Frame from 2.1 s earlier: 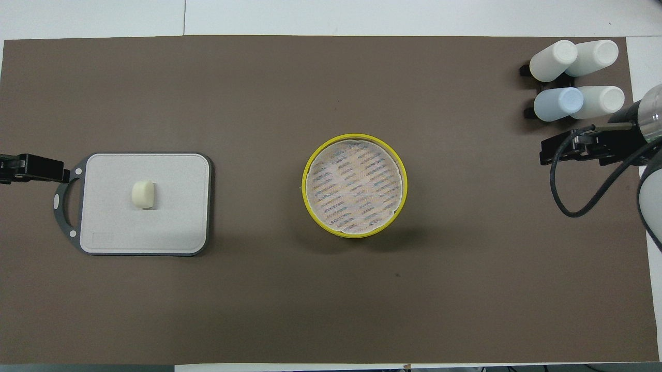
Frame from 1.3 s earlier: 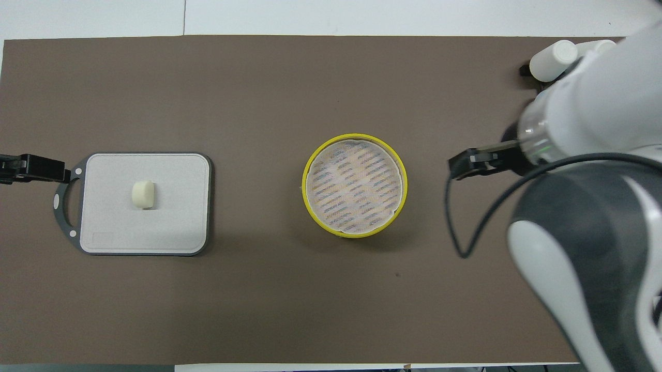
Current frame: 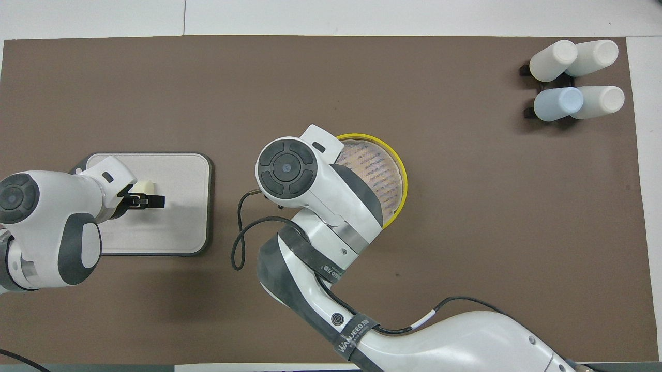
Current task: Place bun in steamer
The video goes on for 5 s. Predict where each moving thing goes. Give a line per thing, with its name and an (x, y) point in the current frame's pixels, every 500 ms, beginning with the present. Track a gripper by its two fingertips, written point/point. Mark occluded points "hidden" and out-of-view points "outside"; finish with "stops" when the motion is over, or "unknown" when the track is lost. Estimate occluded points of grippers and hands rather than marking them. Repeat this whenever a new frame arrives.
small white bun: (144, 194) (144, 194) (148, 192) (126, 175) (161, 152) (233, 153) hidden hidden hidden (334, 175) hidden
yellow-rimmed woven steamer lid: (355, 185) (355, 185) (357, 183) (416, 155) (519, 131) (560, 130) (561, 136) (558, 140) (540, 140) (469, 145) (373, 175)
robot's left gripper: (159, 199)/(122, 199) (162, 196)/(129, 196) (152, 193)/(146, 193) (131, 174)/(123, 175) (148, 144)/(138, 146) (279, 157)/(270, 159) (326, 162)/(318, 164) (341, 172)/(331, 174) (355, 171)/(318, 177) (284, 147)/(240, 158) (121, 139)/(70, 149)
robot's right gripper: (326, 183)/(288, 191) (316, 194)/(303, 197) (309, 195)/(306, 196) (359, 170)/(356, 171) (474, 152)/(470, 154) (525, 153)/(521, 155) (520, 161)/(517, 163) (518, 164)/(514, 166) (504, 163)/(501, 164) (423, 165)/(420, 167) (324, 188)/(320, 189)

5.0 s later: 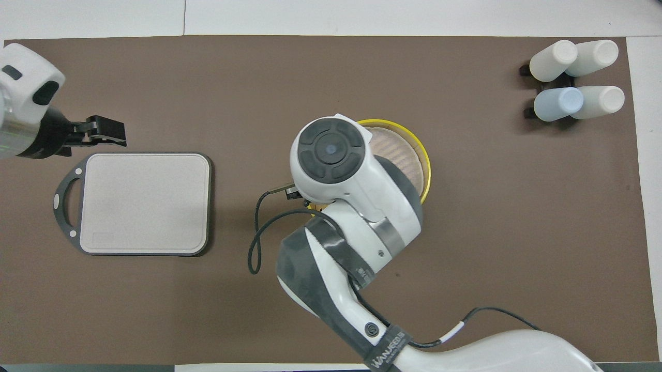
yellow-rimmed woven steamer lid: (374, 175) (352, 176) (354, 179) (355, 182) stops
robot's left gripper: (124, 139)/(73, 148) (71, 146)/(20, 154) (75, 147)/(24, 154) (75, 148)/(22, 154) (65, 150)/(11, 157) (64, 154)/(10, 161) (66, 158)/(13, 165) stops
robot's right gripper: (325, 188)/(322, 189) (306, 185)/(302, 185) (309, 190)/(305, 191) (306, 194)/(303, 195) (309, 196)/(303, 197) (322, 190)/(295, 195) (424, 151)/(377, 155) (541, 158)/(486, 163) (563, 155)/(509, 161) (595, 154)/(537, 159) (608, 152)/(550, 155)

